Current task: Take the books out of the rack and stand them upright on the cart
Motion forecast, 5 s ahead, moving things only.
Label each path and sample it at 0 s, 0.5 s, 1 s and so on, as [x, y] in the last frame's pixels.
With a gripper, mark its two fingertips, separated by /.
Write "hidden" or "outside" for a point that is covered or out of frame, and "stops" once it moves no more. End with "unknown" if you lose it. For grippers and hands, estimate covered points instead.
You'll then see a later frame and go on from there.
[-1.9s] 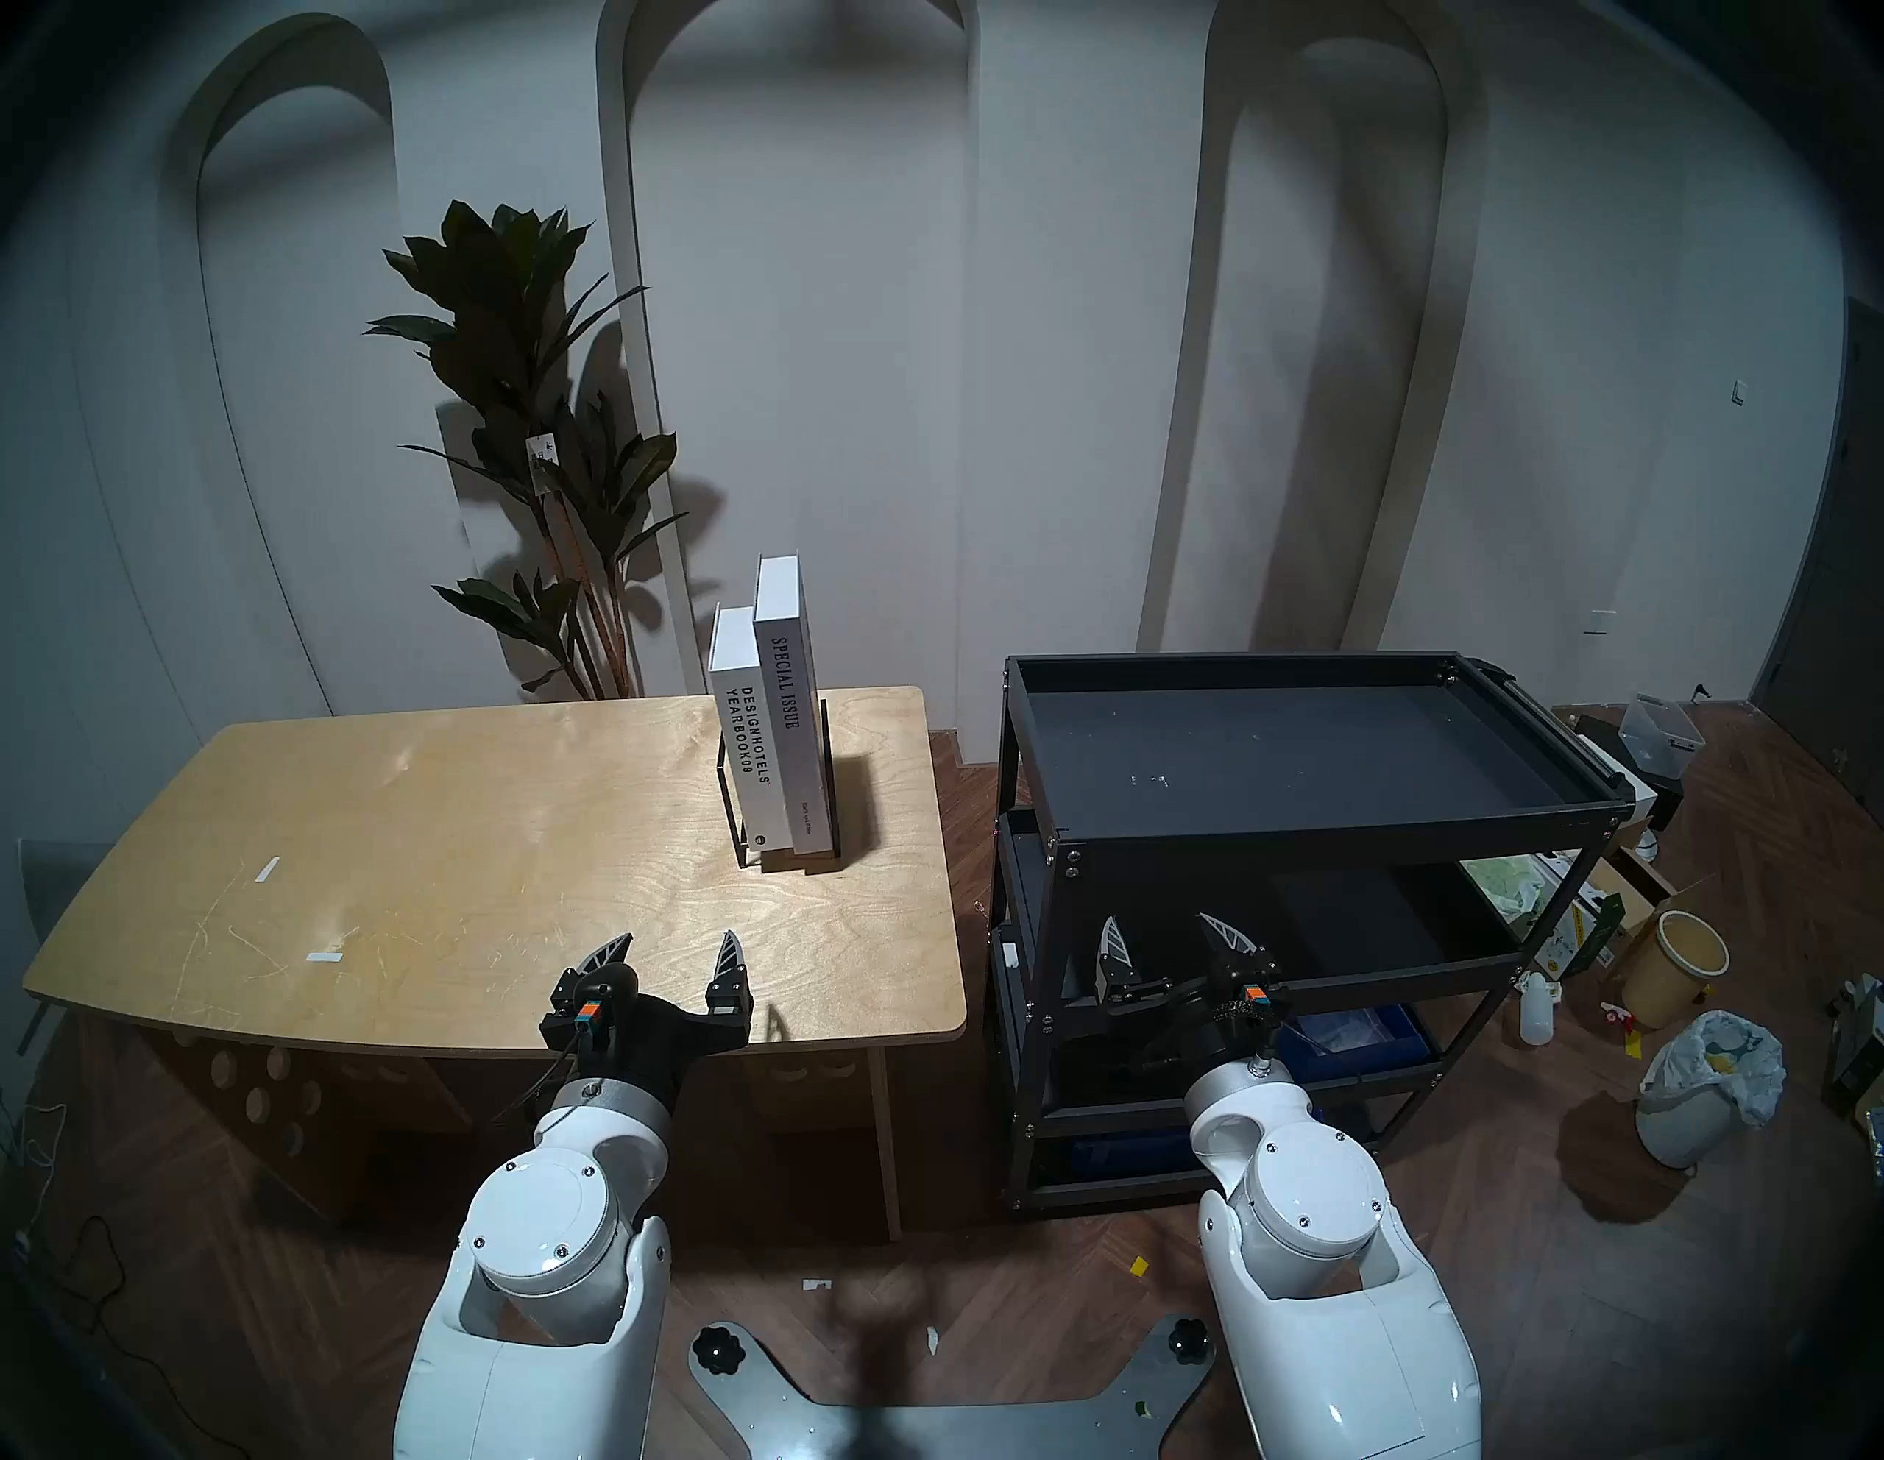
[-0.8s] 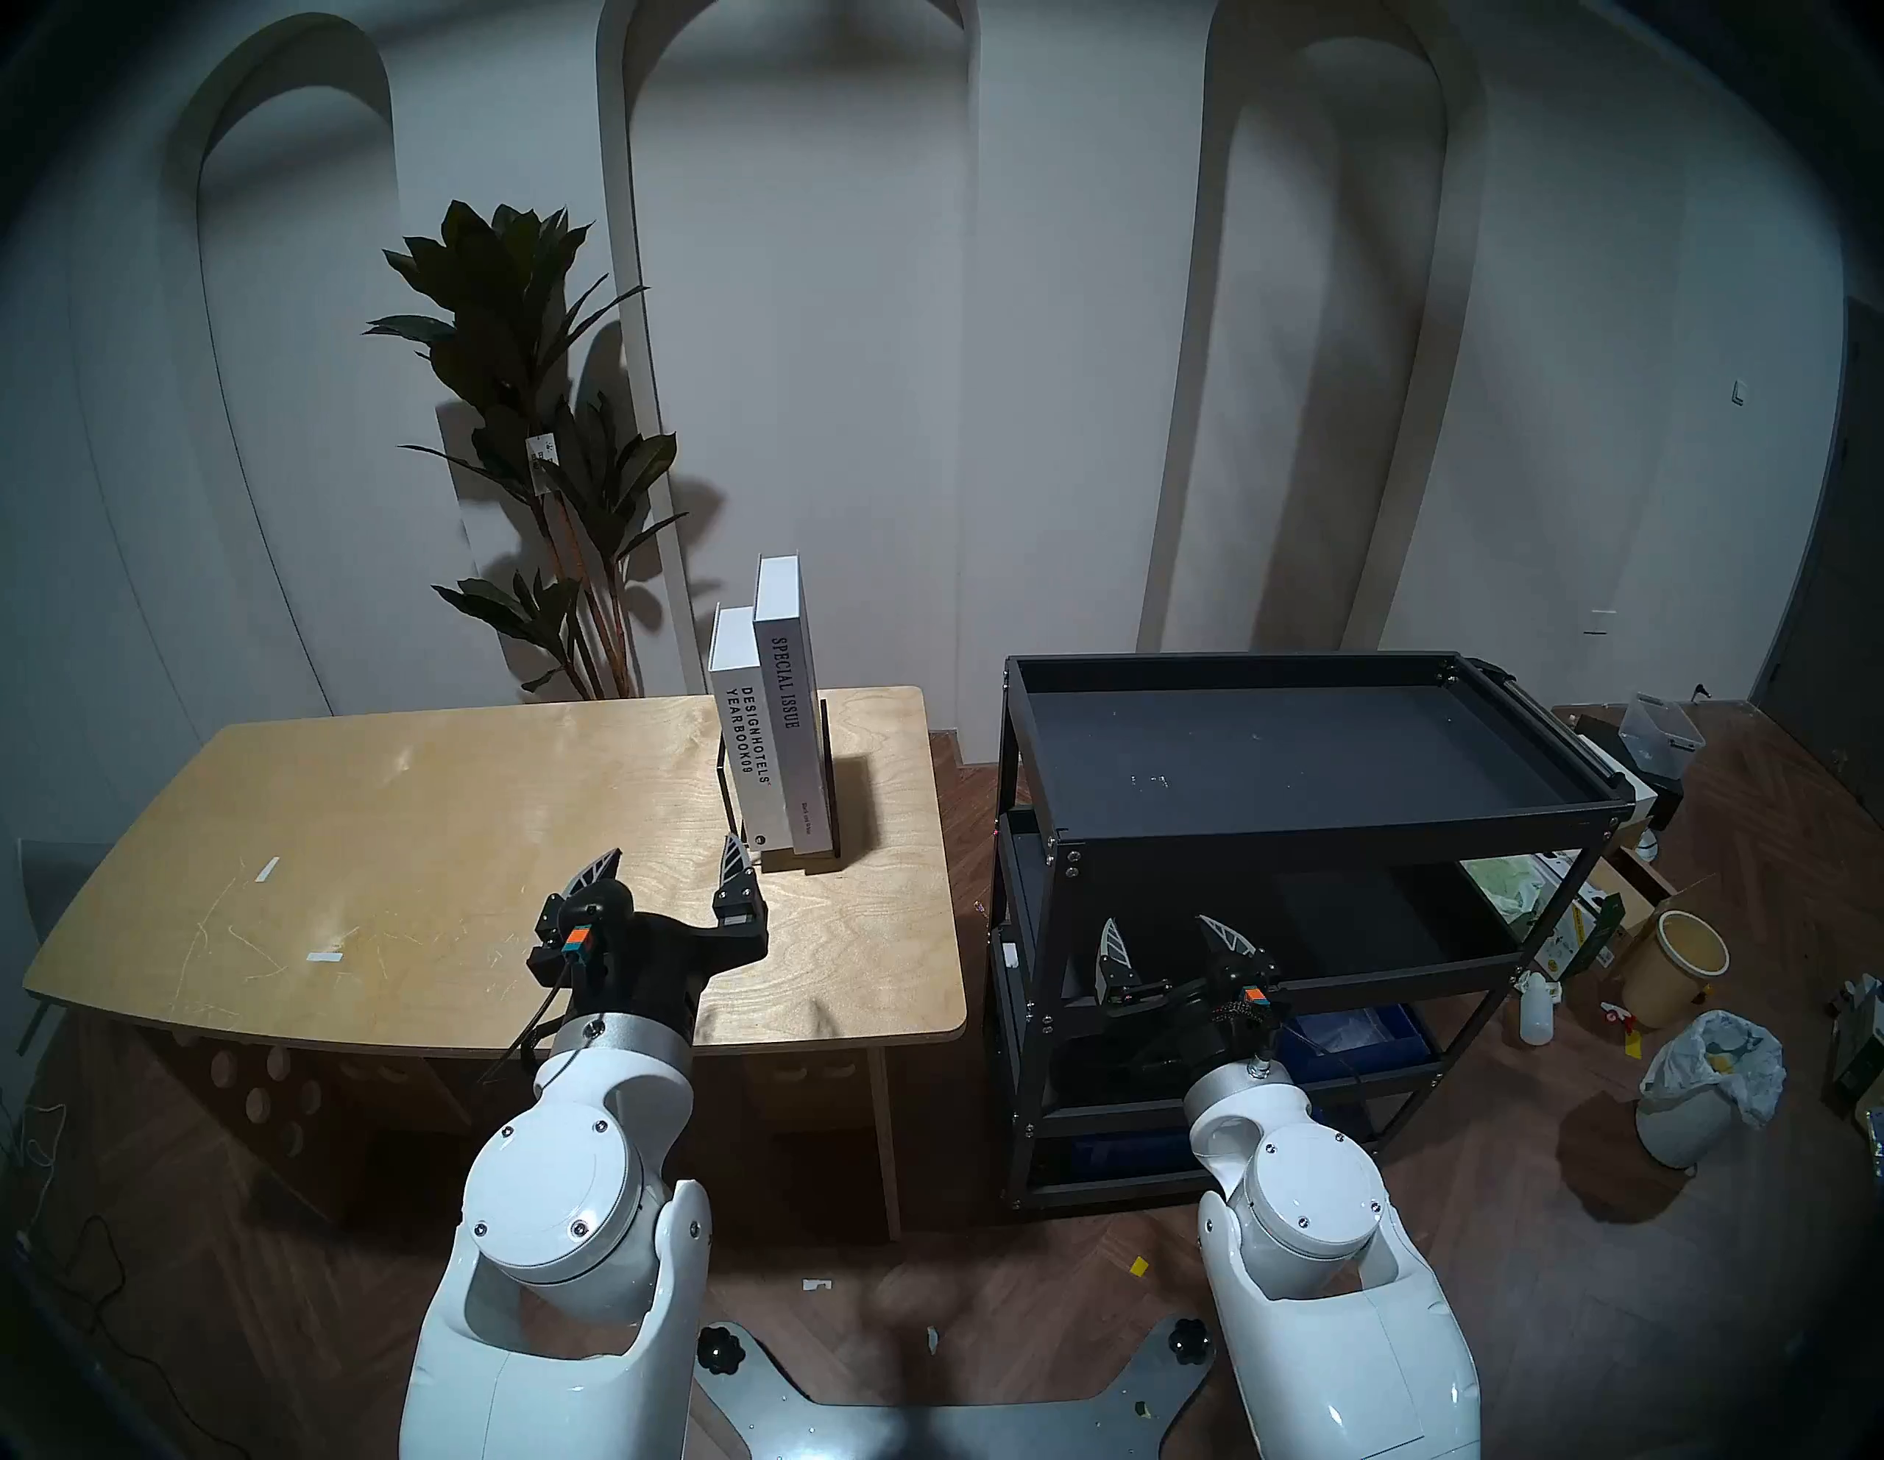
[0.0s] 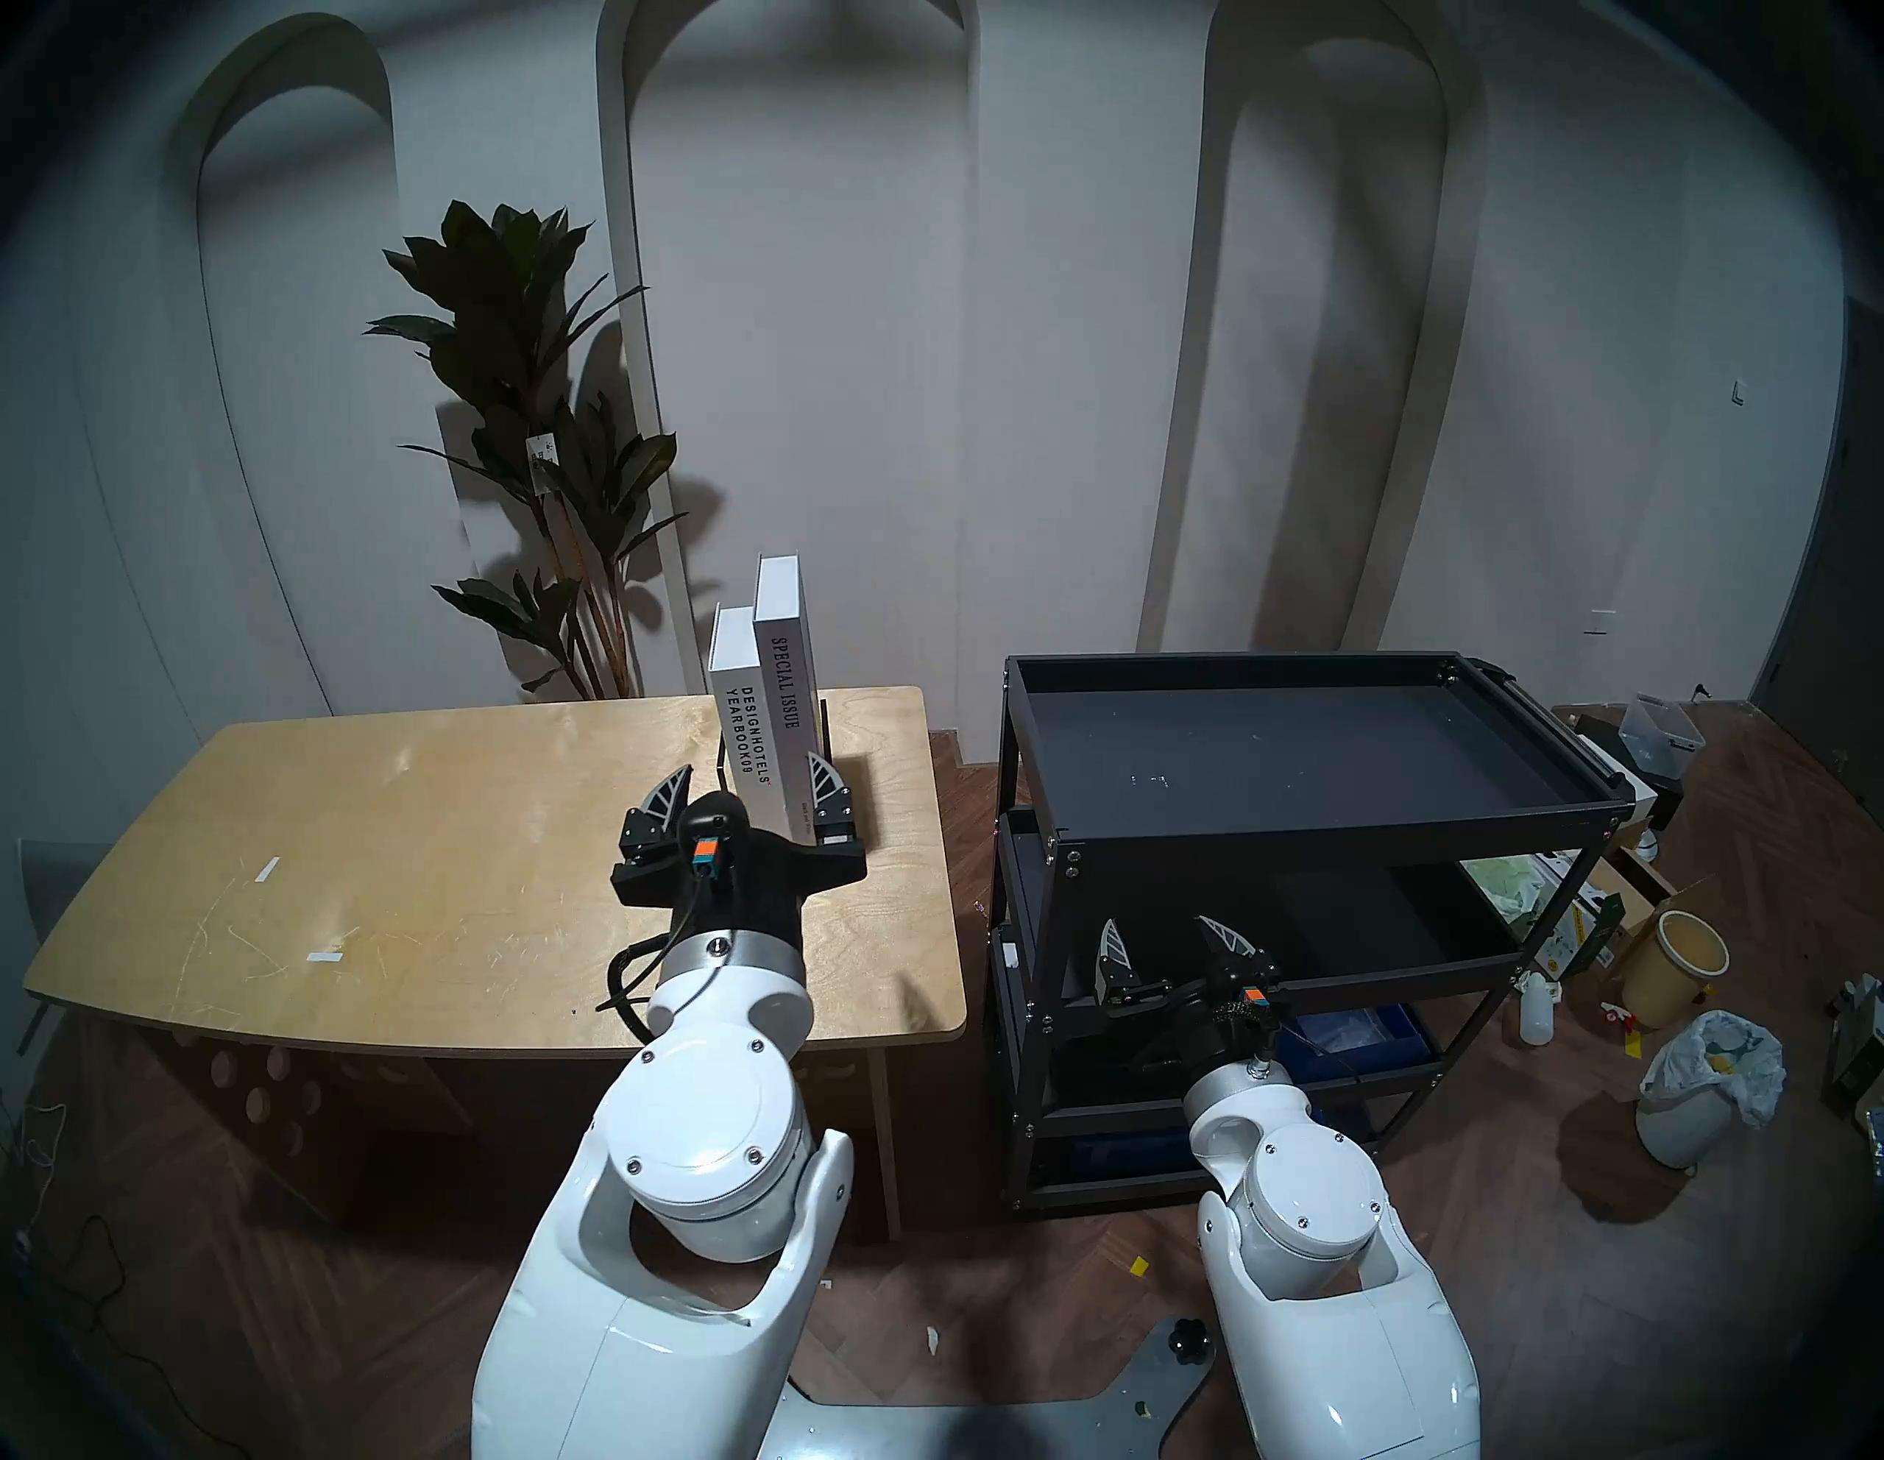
robot's left gripper: [686, 770]/[800, 758] [698, 720]/[807, 711] [711, 677]/[814, 667] [741, 645]/[841, 638] [740, 626]/[837, 617] [725, 620]/[819, 608] [751, 624]/[842, 617] [733, 626]/[820, 618] [727, 621]/[813, 613] [719, 626]/[796, 617] [740, 624]/[779, 618]
robot's right gripper: [1186, 917]/[1101, 922] [1214, 894]/[1128, 901] [1297, 814]/[1206, 826] [1333, 799]/[1242, 814] [1374, 801]/[1281, 815] [1398, 791]/[1303, 803] [1412, 806]/[1317, 816] [1428, 821]/[1331, 828] [1442, 836]/[1345, 840] stops

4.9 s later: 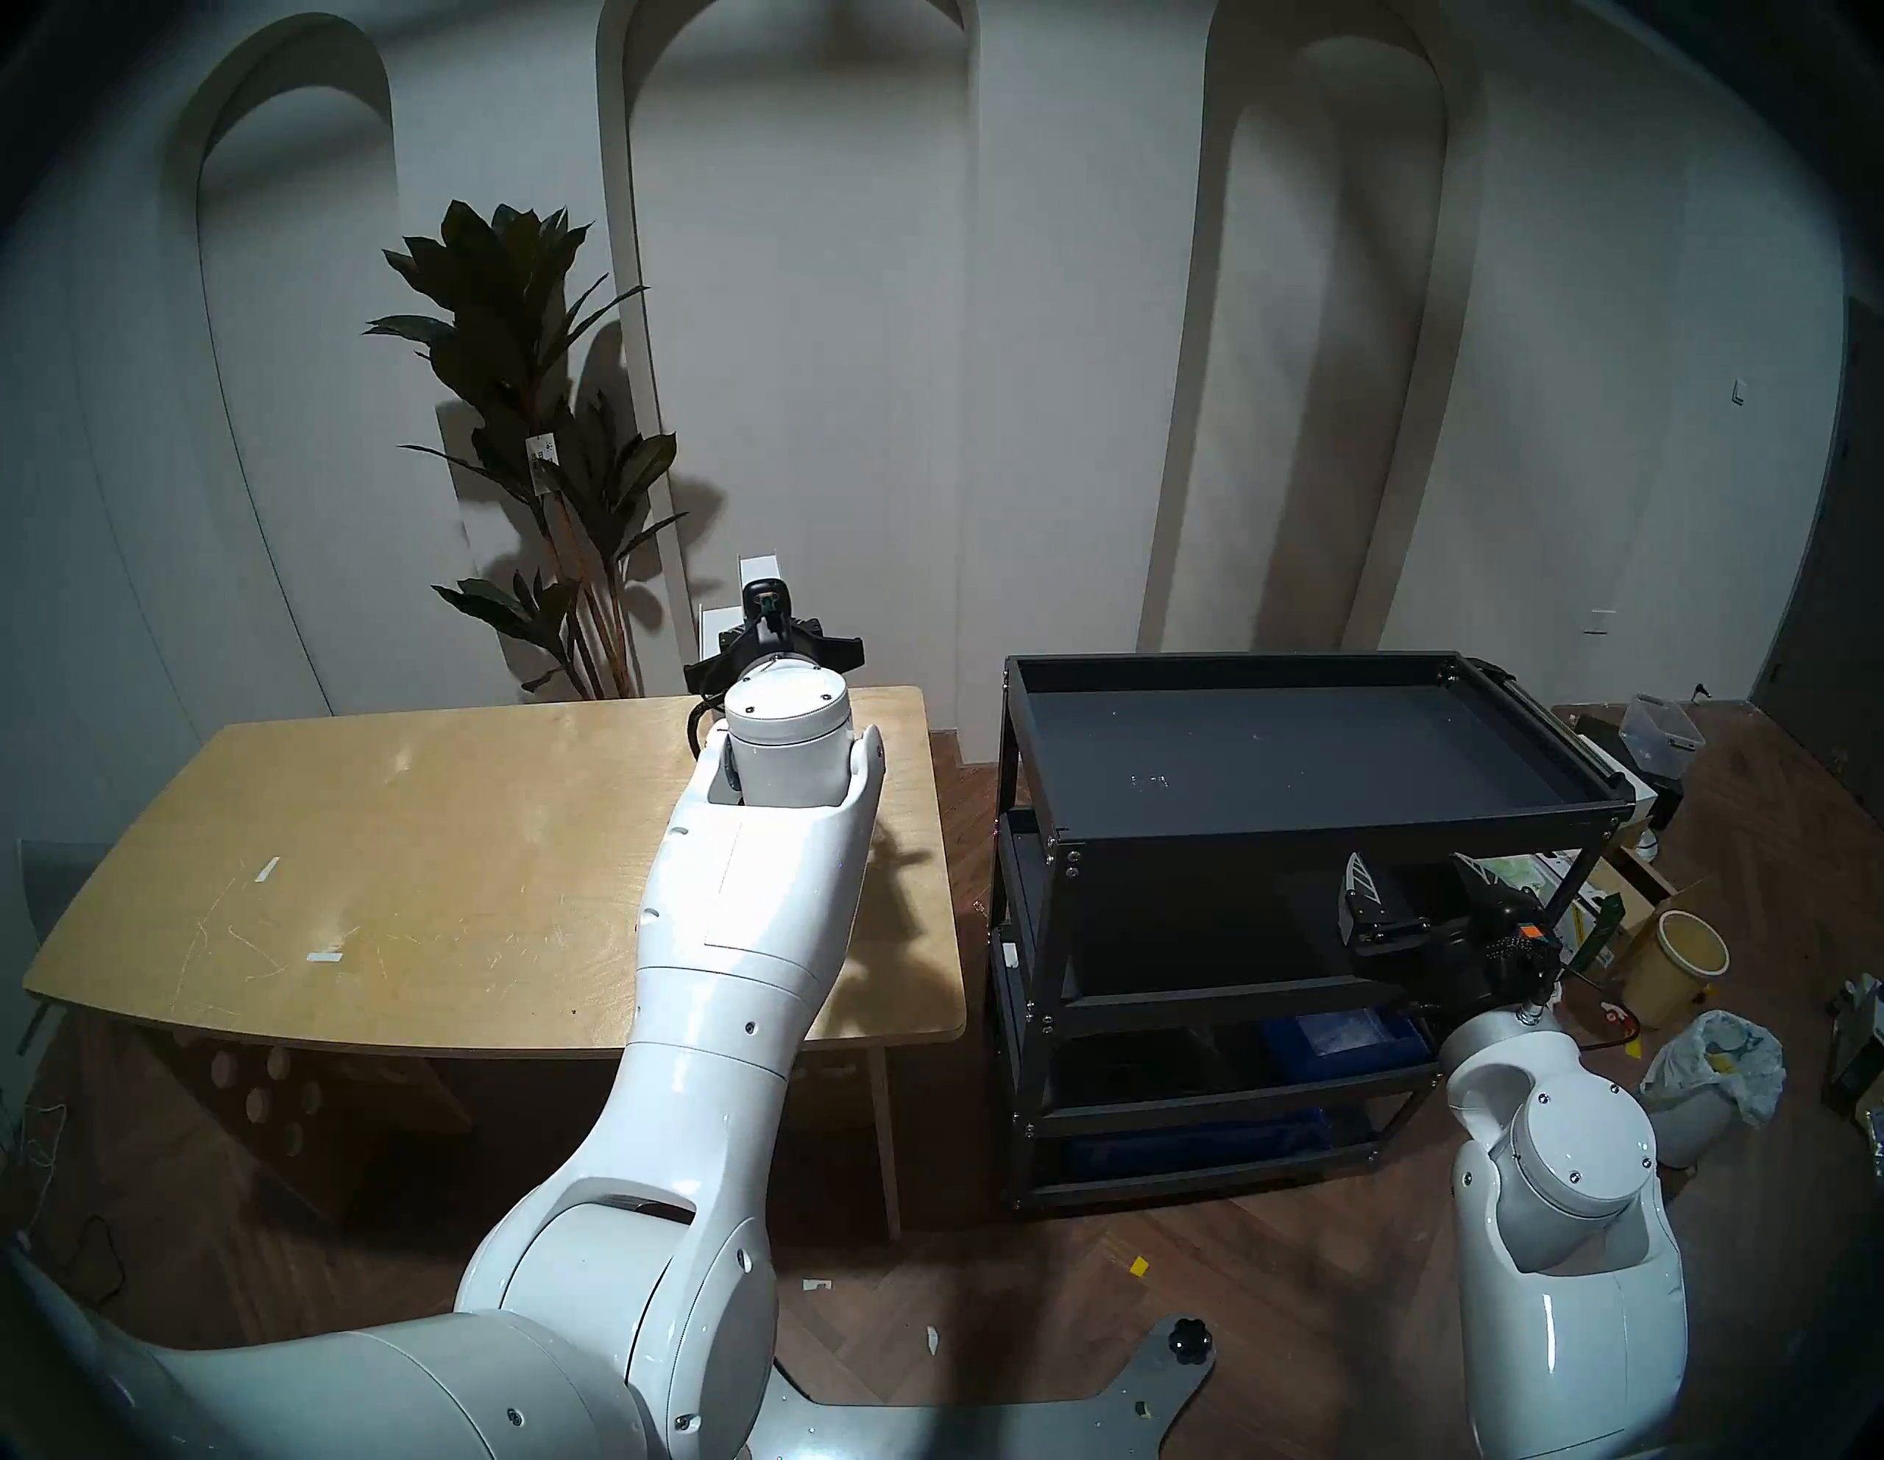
tall white book: [780, 701] [786, 677] [769, 579] [822, 553] [893, 545] [918, 545] [912, 551] [923, 538] [920, 516] [923, 505] [952, 509]
robot's left gripper: [739, 627]/[778, 621] [744, 600]/[785, 594] [719, 502]/[764, 496] [756, 438]/[806, 432] [846, 457]/[897, 455] [903, 443]/[953, 442] [874, 440]/[923, 433] [889, 449]/[936, 444] [883, 417]/[932, 411] [888, 412]/[939, 405] [922, 405]/[972, 401]
robot's right gripper: [1440, 849]/[1343, 851] [1399, 854]/[1306, 860] [1240, 844]/[1156, 878] [1132, 785]/[1049, 828] [1048, 728]/[961, 768] [1031, 704]/[943, 728] [1032, 659]/[943, 674] [1042, 650]/[943, 661] [1099, 649]/[1013, 632] [1060, 683]/[985, 660] [972, 732]/[885, 735]

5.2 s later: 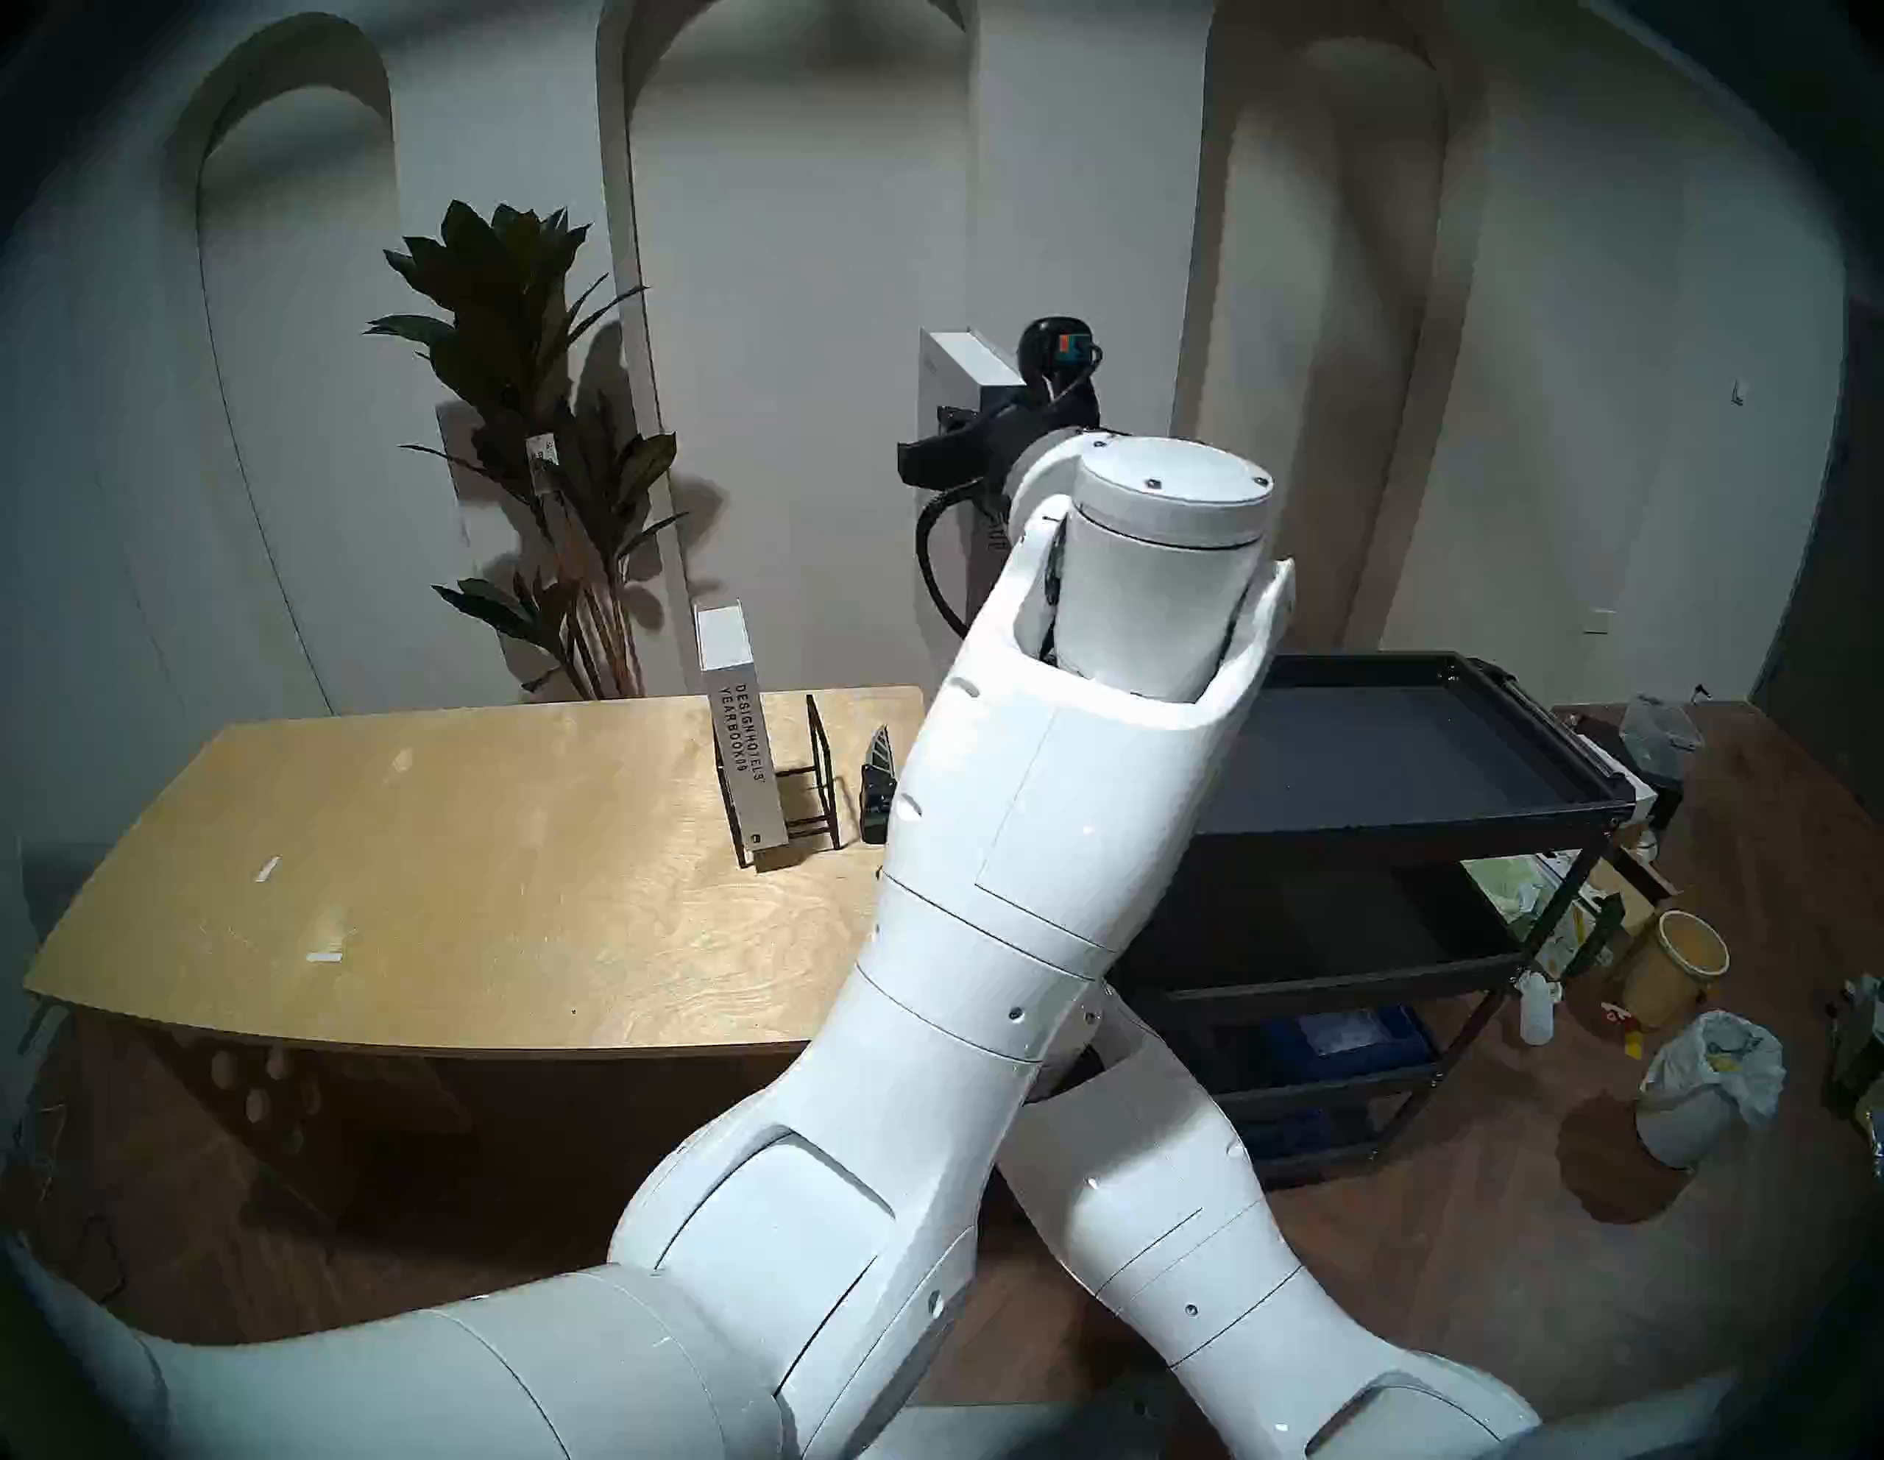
tall white book: [966, 512] [969, 517] [972, 523] [978, 531] [998, 553] [1003, 579] [1010, 590] [1010, 579] [998, 573] [998, 569] [1041, 553]
robot's left gripper: [942, 408]/[991, 407] [926, 382]/[975, 381] [941, 391]/[991, 390] [965, 430]/[1013, 431] [992, 453]/[1040, 456] [1003, 488]/[1049, 493] [1022, 498]/[1067, 505] [1012, 489]/[1056, 496] [989, 482]/[1033, 487] [1001, 436]/[1102, 448] [1018, 198]/[1149, 199]
robot's right gripper: [961, 724]/[872, 730] [993, 705]/[899, 703] [998, 694]/[903, 690] [999, 691]/[904, 688] [998, 704]/[908, 700] [987, 689]/[900, 682] [993, 676]/[911, 661] [982, 668]/[902, 650] [977, 668]/[897, 650] [959, 660]/[920, 652] [980, 658]/[941, 651]

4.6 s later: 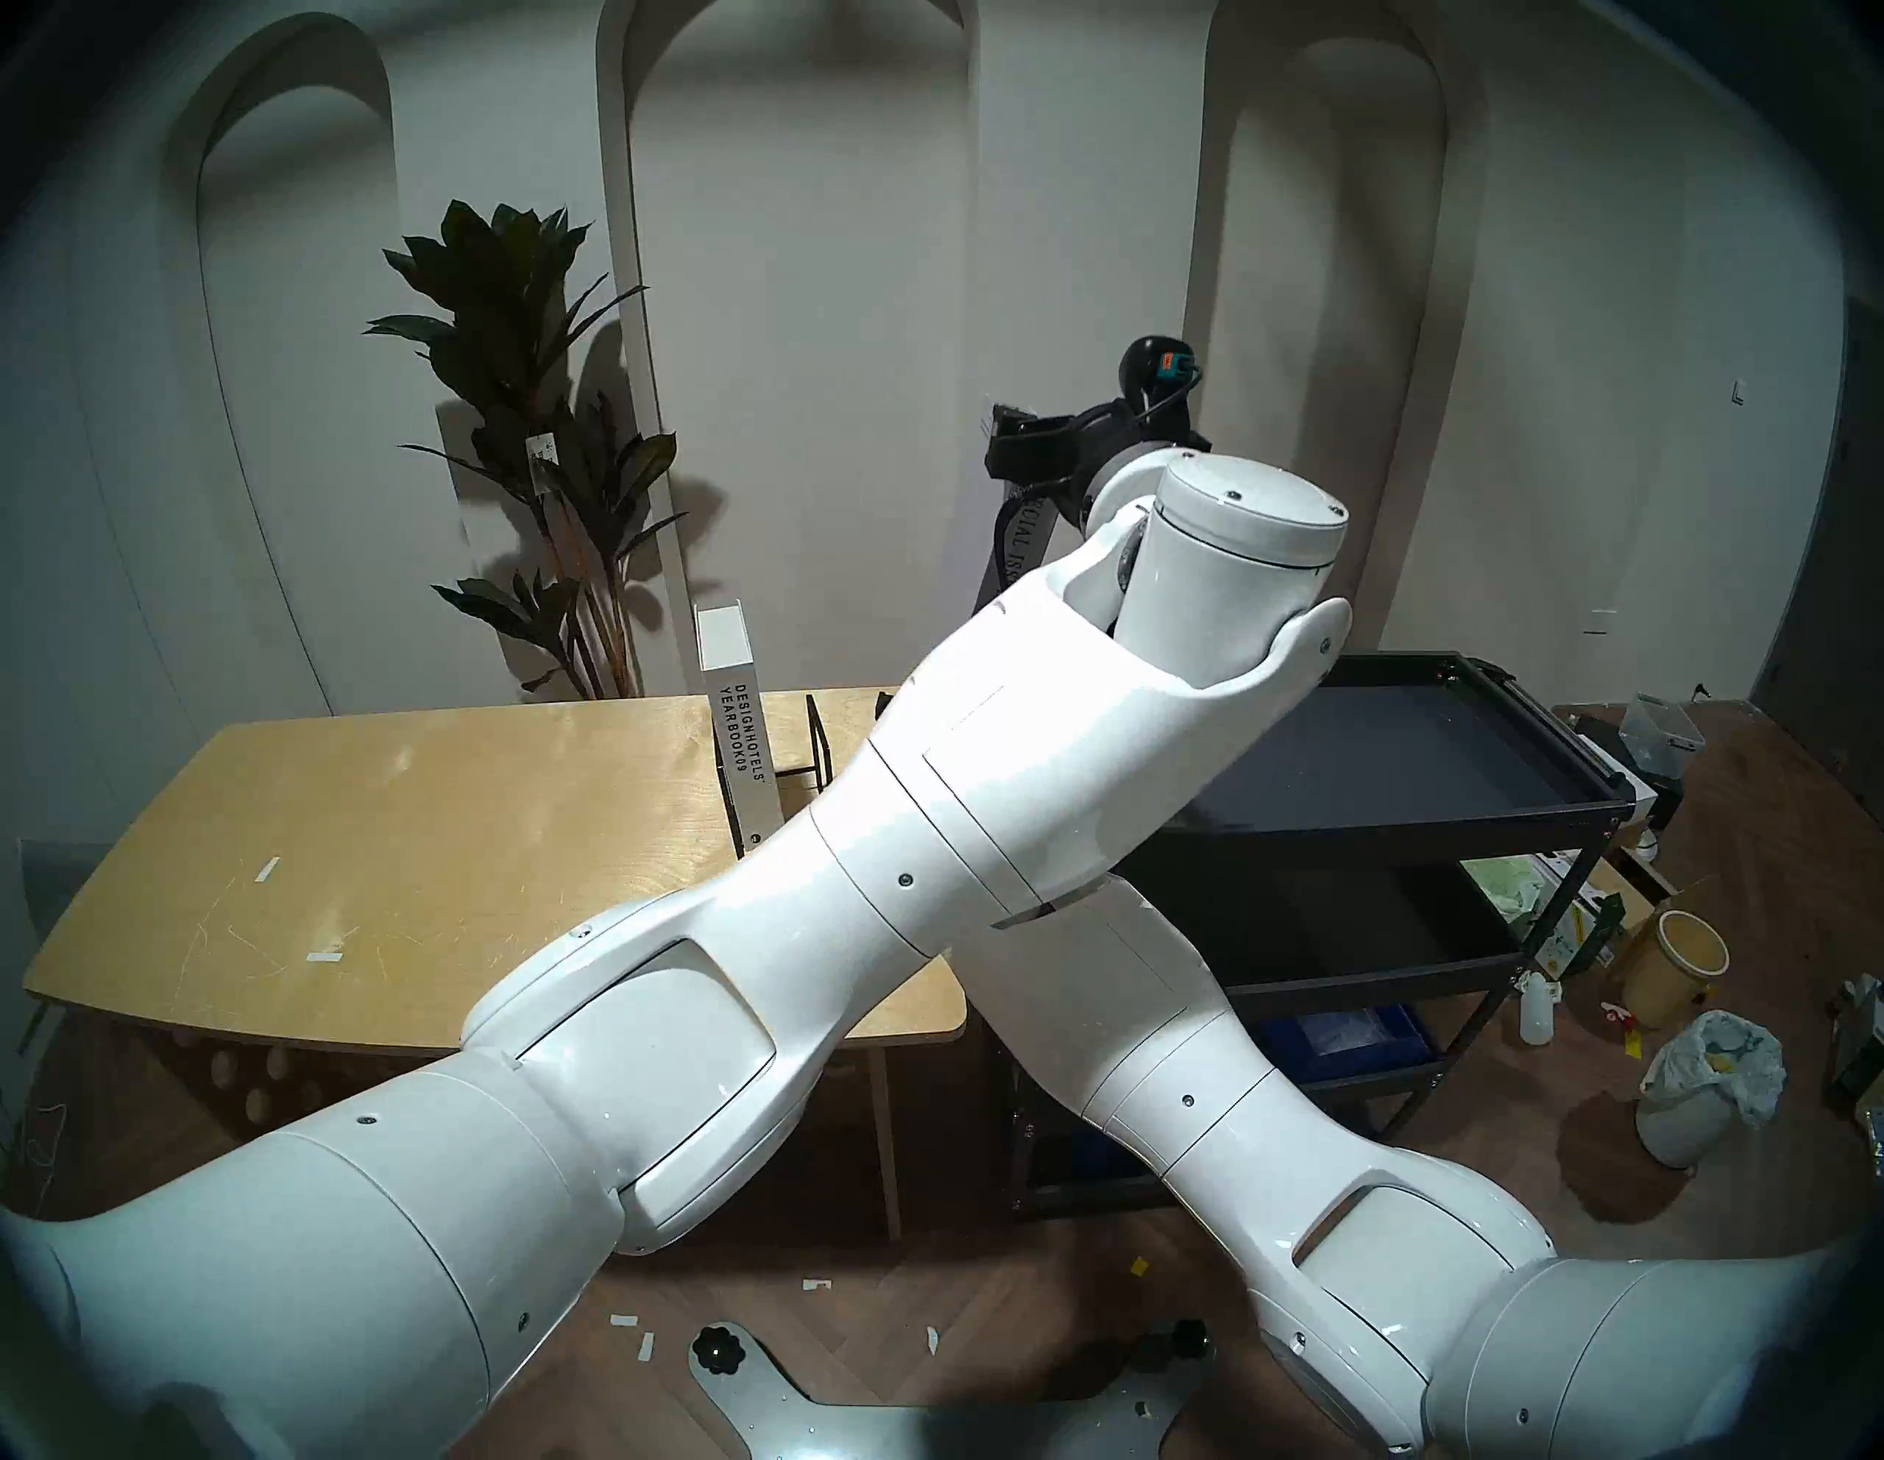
tall white book: [998, 568] [1052, 549] [1124, 527] [1178, 545] [1190, 594] [1195, 594] [1225, 615] [1254, 639] stops
robot's left gripper: [1011, 404]/[1115, 416] [985, 134]/[1123, 128] [621, 93]/[751, 52] [425, 377]/[526, 338] [407, 532]/[500, 498] [421, 576]/[514, 545] [428, 611]/[522, 583] [458, 621]/[552, 598] stops
robot's right gripper: [962, 660]/[922, 652] [989, 652]/[950, 645] [1098, 605]/[1061, 596] [1192, 613]/[1155, 607] [1197, 683]/[1163, 684] [1202, 672]/[1170, 678] [1233, 701]/[1203, 705] [1243, 714]/[1213, 717] stops

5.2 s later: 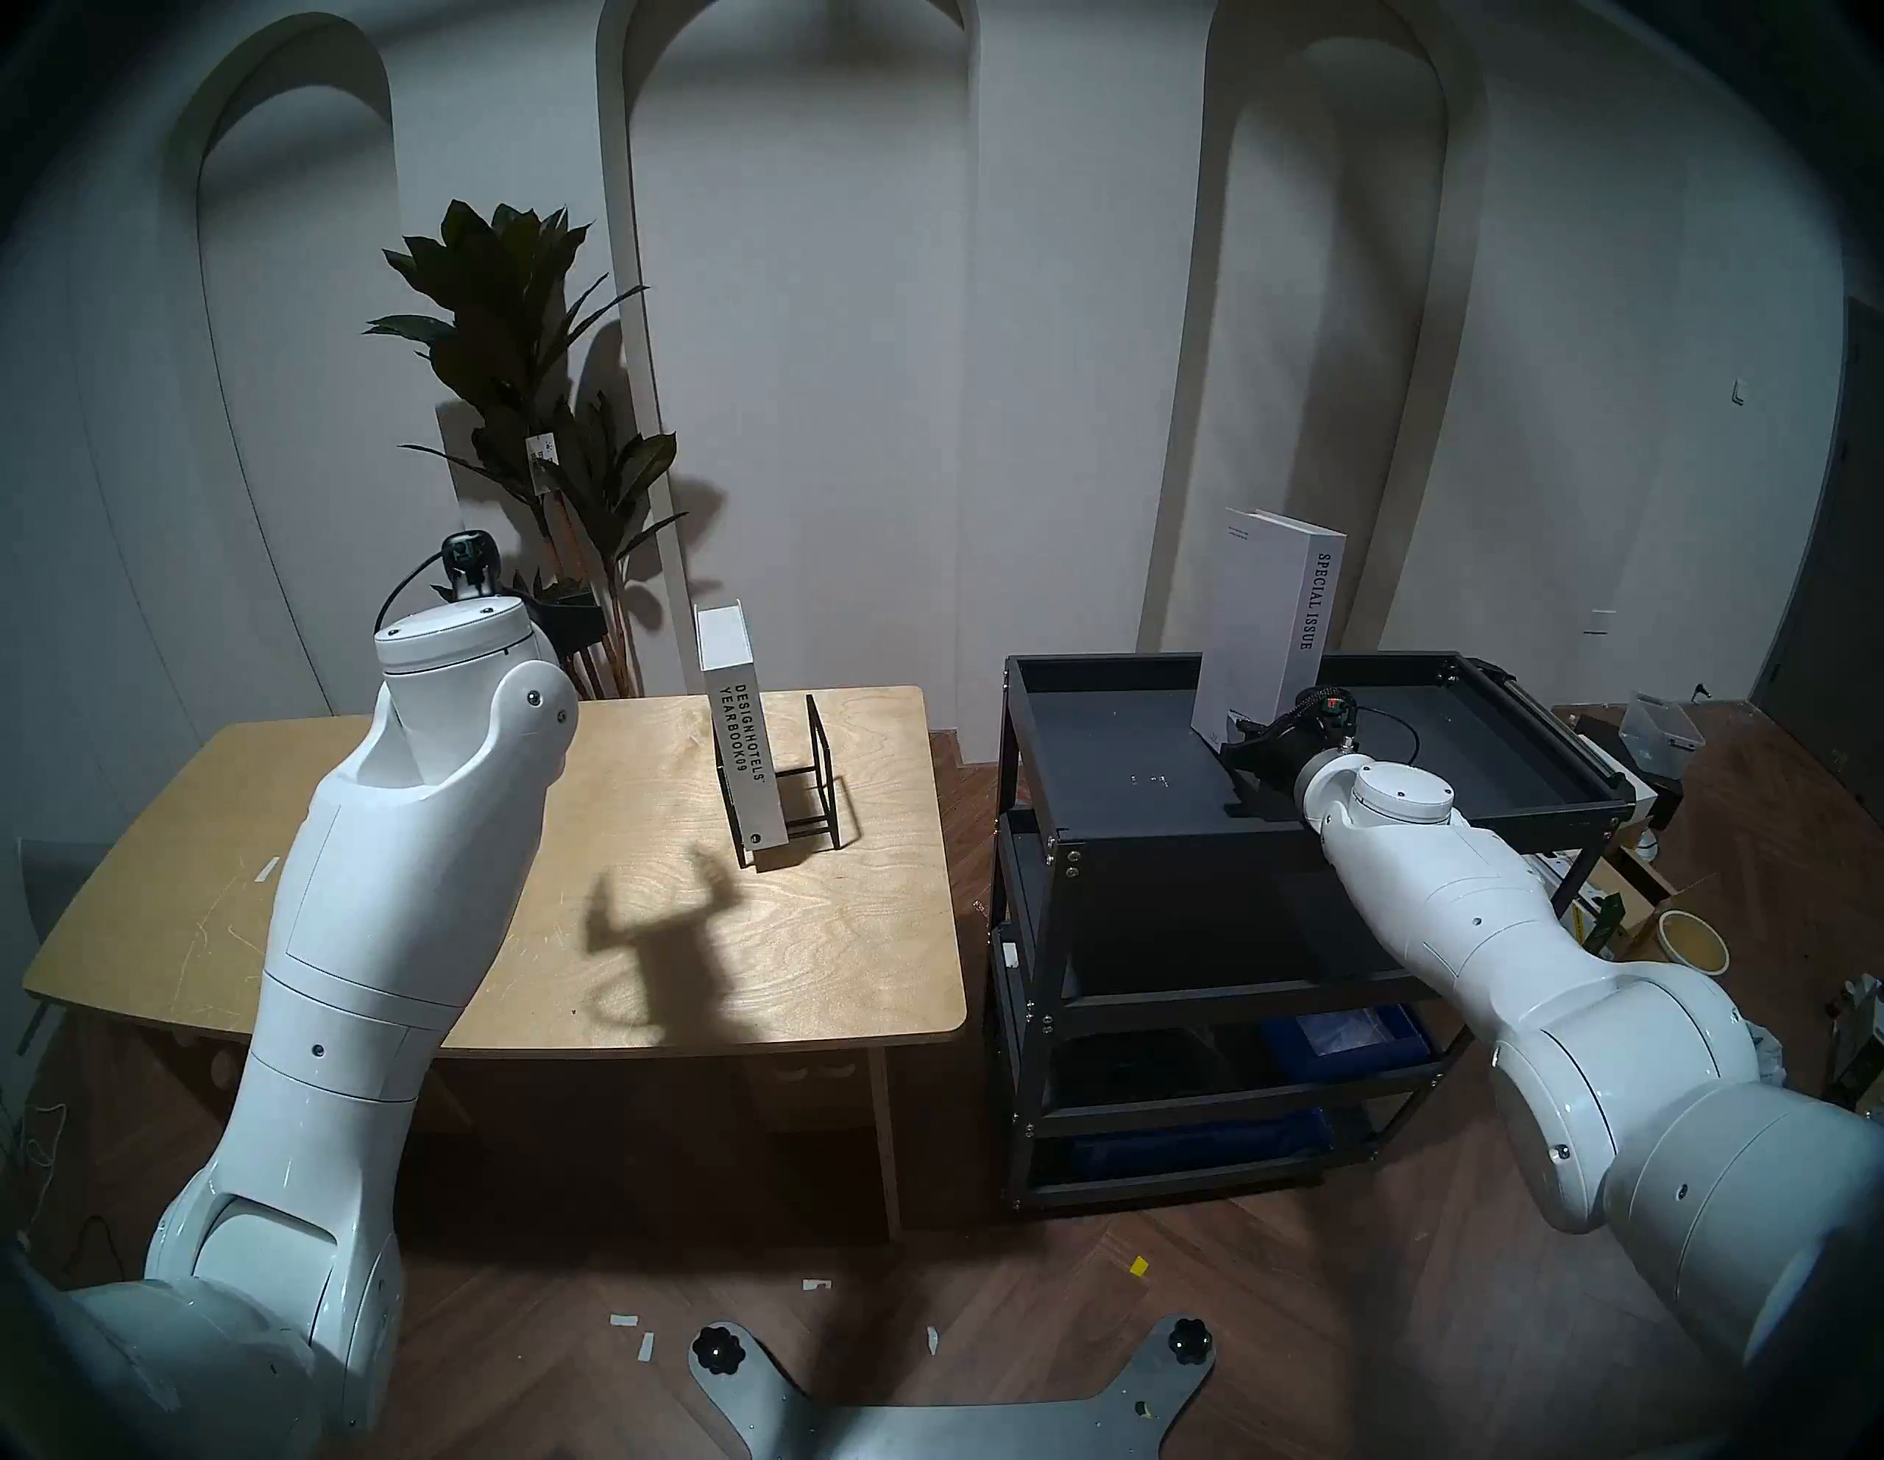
robot's left gripper: [451, 629]/[546, 608] [453, 642]/[547, 621] [457, 648]/[551, 628] [467, 651]/[560, 632] [473, 660]/[566, 642] [486, 682]/[578, 665] [499, 696]/[589, 679] [509, 707]/[597, 690] [519, 711]/[607, 693] [507, 705]/[594, 686] [495, 701]/[582, 680]

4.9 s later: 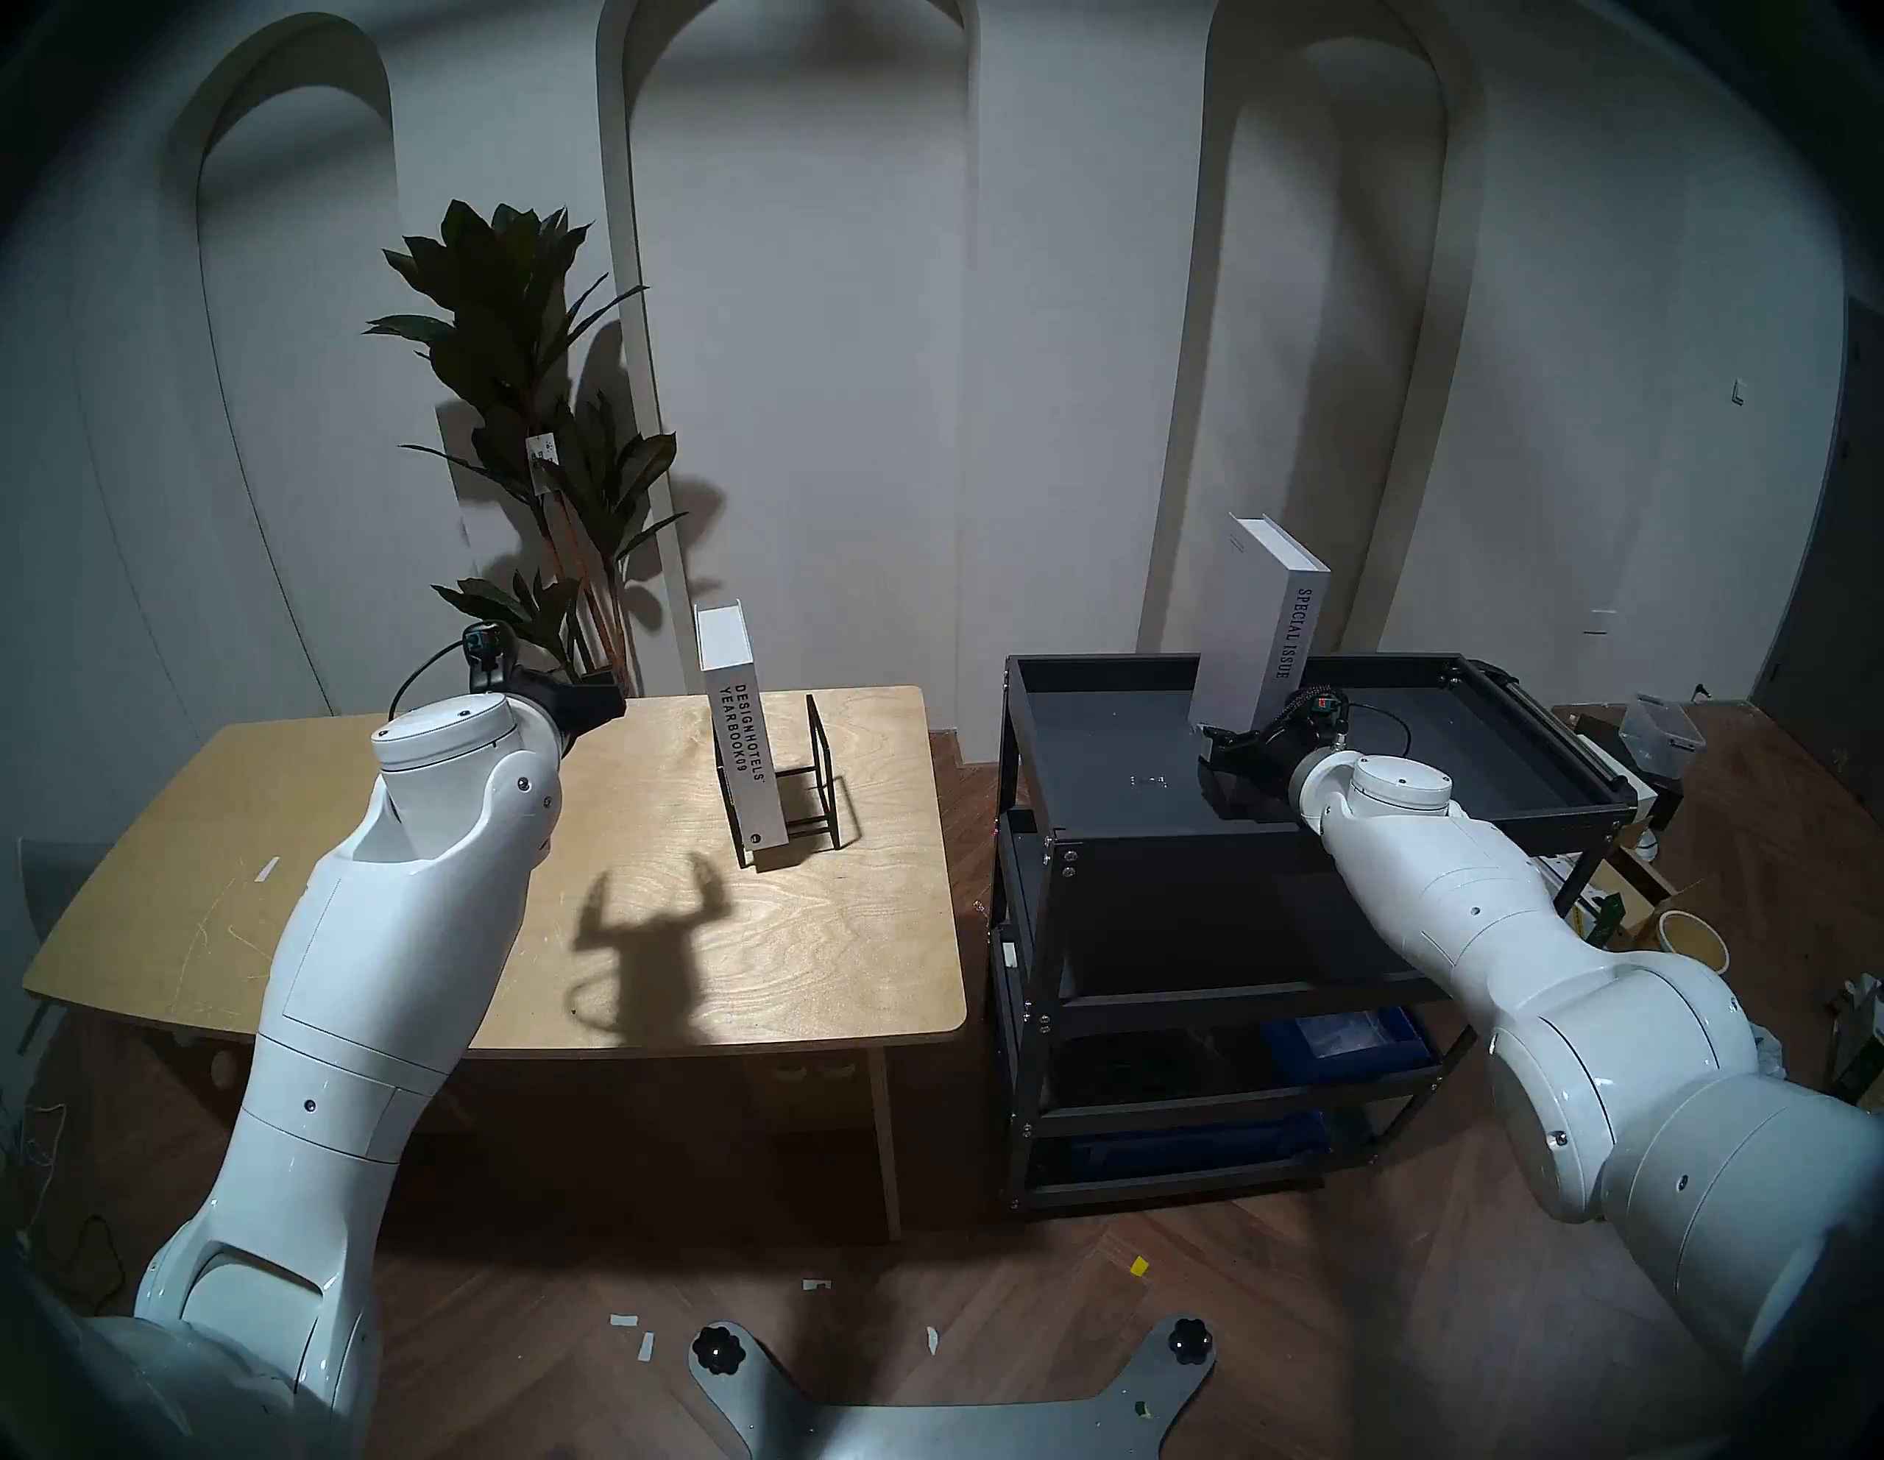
robot's right gripper: [1246, 723]/[1186, 724] [1246, 723]/[1186, 723] [1246, 723]/[1186, 722] [1245, 723]/[1187, 722] [1247, 723]/[1188, 720] [1248, 723]/[1189, 719] [1249, 723]/[1191, 718] [1249, 723]/[1191, 717] [1250, 723]/[1193, 716] [1258, 635]/[1199, 629] [1289, 415]/[1225, 408]

